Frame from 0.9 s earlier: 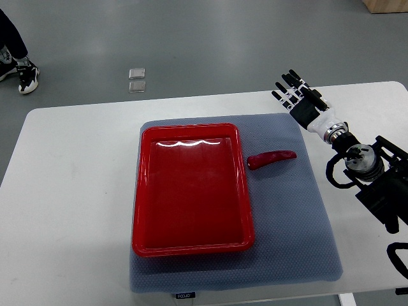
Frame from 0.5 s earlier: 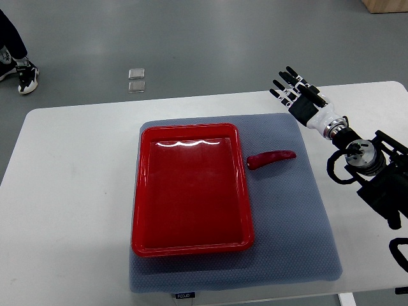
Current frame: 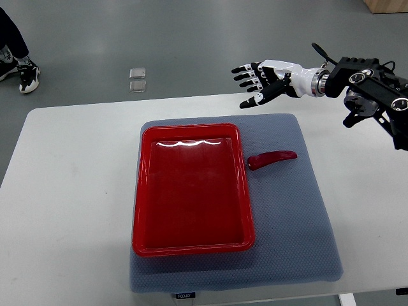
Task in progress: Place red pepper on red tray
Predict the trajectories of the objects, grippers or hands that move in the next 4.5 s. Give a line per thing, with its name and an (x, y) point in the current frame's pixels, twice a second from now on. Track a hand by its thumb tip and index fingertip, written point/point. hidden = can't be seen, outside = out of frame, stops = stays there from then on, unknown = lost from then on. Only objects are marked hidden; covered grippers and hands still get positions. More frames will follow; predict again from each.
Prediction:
red pepper: (272, 159) (272, 159) (272, 159) (274, 159) (275, 160) (277, 109) (212, 114) (201, 144) (204, 156) (205, 157)
black and white robot hand: (241, 106)/(232, 71) (257, 140)/(239, 105) (269, 167)/(245, 134) (268, 168)/(249, 145) (266, 168)/(253, 156) (265, 119)/(252, 106) (203, 126)/(187, 114) (192, 154)/(178, 143) (198, 168)/(176, 148) (184, 109)/(177, 77)

